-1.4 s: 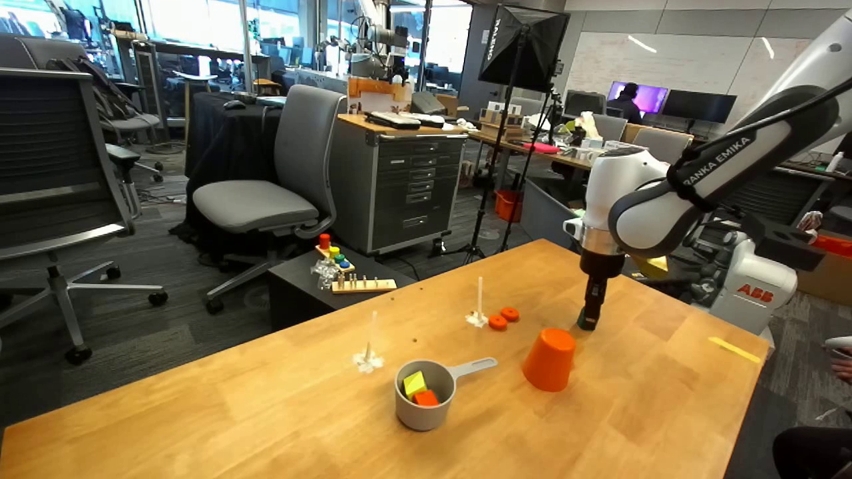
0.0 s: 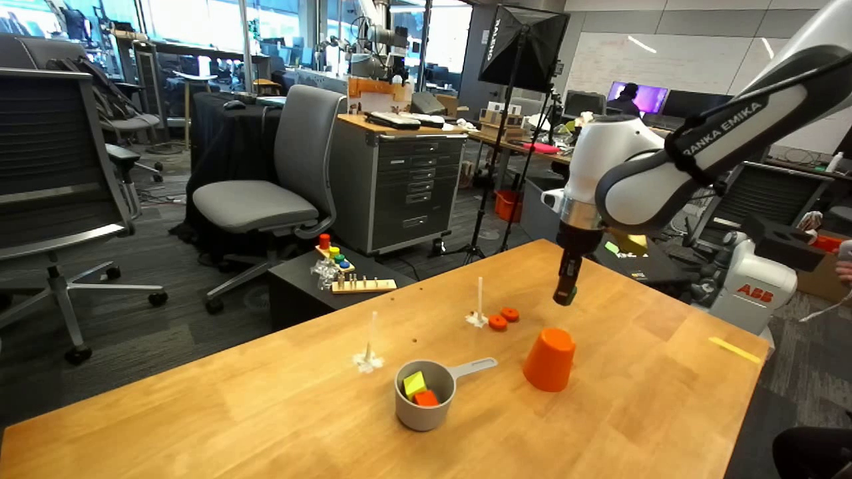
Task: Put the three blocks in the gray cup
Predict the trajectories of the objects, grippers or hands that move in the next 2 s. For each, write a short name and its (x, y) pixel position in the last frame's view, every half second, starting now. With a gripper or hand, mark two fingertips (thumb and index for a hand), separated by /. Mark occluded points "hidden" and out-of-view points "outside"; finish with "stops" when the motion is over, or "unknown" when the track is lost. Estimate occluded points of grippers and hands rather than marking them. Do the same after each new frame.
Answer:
green block: (563, 295) (518, 287) (473, 278) (460, 313) (443, 335)
human hand: (843, 255)/(836, 265) (846, 260)/(840, 270) (849, 265)/(843, 276) (822, 291)/(828, 305) (826, 290)/(834, 305)
gripper: (562, 290)/(561, 301) (516, 232)/(516, 247) (470, 254)/(474, 276) (455, 300)/(459, 322) (440, 323)/(443, 345)

